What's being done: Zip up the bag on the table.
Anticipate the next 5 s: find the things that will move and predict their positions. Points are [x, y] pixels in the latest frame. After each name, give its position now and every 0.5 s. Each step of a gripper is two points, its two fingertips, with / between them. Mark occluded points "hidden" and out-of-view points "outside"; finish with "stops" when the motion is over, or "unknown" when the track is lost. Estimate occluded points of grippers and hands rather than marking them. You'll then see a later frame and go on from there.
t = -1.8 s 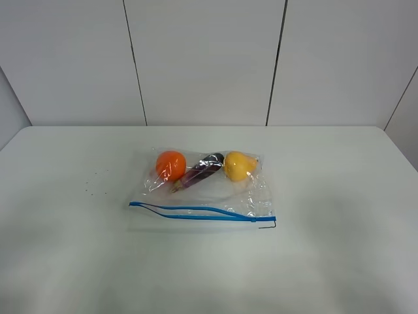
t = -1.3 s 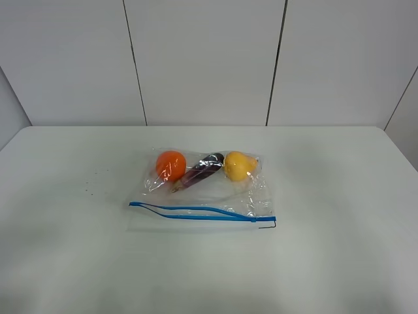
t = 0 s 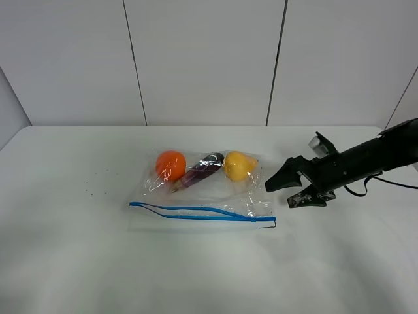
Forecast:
right gripper: [266, 188]/[288, 204] [259, 189]/[277, 204] [254, 189]/[270, 205] [254, 190]/[269, 205] [251, 194]/[267, 209] [244, 200]/[259, 211] [248, 205]/[259, 212] [251, 209]/[259, 213] [257, 207]/[261, 212] [259, 204]/[263, 210] [259, 206]/[265, 212]

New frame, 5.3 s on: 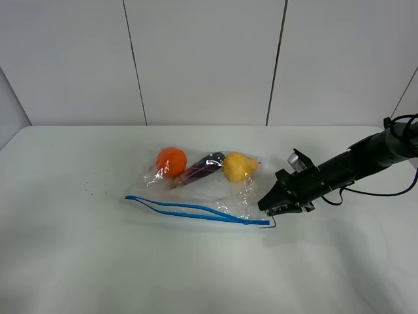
clear zip bag with blue zipper: [201, 184] [201, 184] [201, 184] [201, 181] [202, 167] [205, 153] stops
orange: [171, 162] [171, 162] [171, 161] [172, 159] [178, 150] [188, 144] stops
purple eggplant: [199, 169] [199, 169] [199, 169] [200, 167] [202, 161] [204, 155] stops
left gripper: outside outside outside outside outside outside outside outside outside [43, 15]/[55, 63] [156, 72]/[156, 111]
right gripper: [259, 207]/[266, 213] [254, 209]/[261, 215] [248, 213]/[253, 217] [249, 211]/[251, 214] [247, 188]/[248, 193] [244, 164]/[245, 168] [242, 160]/[243, 164] stops

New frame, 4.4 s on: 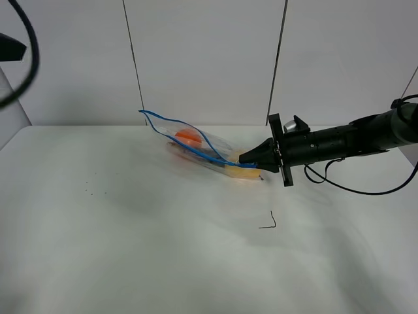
left gripper: [10, 0]/[25, 51] [126, 53]/[131, 95] [216, 116]/[209, 148] [225, 137]/[223, 166] [232, 142]/[229, 169] [238, 147]/[235, 172] [237, 150]/[234, 172] [234, 152]/[232, 172] [233, 155]/[232, 171] [234, 157]/[233, 168] [234, 159]/[234, 165]

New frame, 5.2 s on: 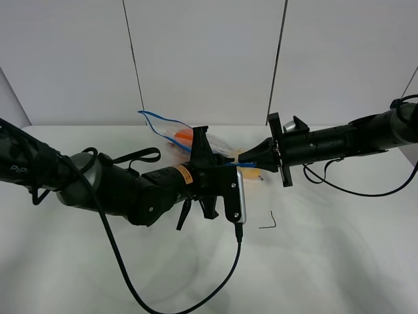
orange: [188, 142] [189, 141] [189, 141] [188, 141] [181, 144] [177, 146] stops
purple eggplant: [203, 155] [203, 154] [202, 153] [201, 152] [196, 152] [194, 152] stops
yellow pear: [242, 164] [241, 164] [240, 164] [239, 164] [236, 164] stops
left gripper: [234, 160]/[234, 164] [218, 149]/[217, 153] [201, 138]/[201, 142] [182, 127]/[182, 131] [152, 119]/[153, 122] [139, 116]/[140, 119] [121, 116]/[125, 125] [98, 125]/[106, 139] [93, 142]/[104, 151] [71, 178]/[99, 178] [59, 160]/[92, 157]

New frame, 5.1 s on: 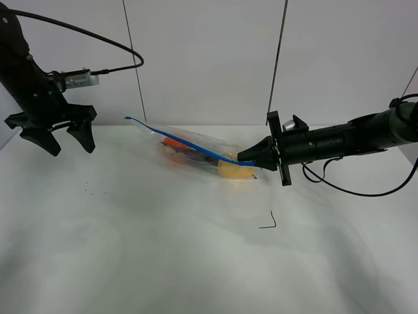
clear zip bag with blue zipper: [199, 151] [199, 151] [199, 151] [199, 151] [199, 151] [194, 171] [187, 192] stops
orange: [176, 148] [176, 148] [176, 148] [176, 148] [176, 148] [172, 153] [166, 158] stops
purple eggplant: [194, 155] [194, 155] [194, 155] [194, 155] [194, 155] [191, 163] [188, 173] stops
yellow pear: [235, 166] [235, 166] [235, 166] [235, 166] [235, 166] [233, 172] [230, 178] stops
left gripper: [56, 156]/[91, 152] [24, 177]/[60, 176] [0, 241]/[19, 238] outside outside outside outside outside outside outside outside
right gripper: [238, 156]/[239, 161] [238, 156]/[239, 161] [238, 157]/[239, 162] [238, 157]/[239, 162] [238, 157]/[239, 162] [241, 164]/[254, 179] [249, 172]/[277, 197] [286, 173]/[321, 186] [322, 173]/[365, 174] [366, 231]/[400, 231] [389, 264]/[417, 264]

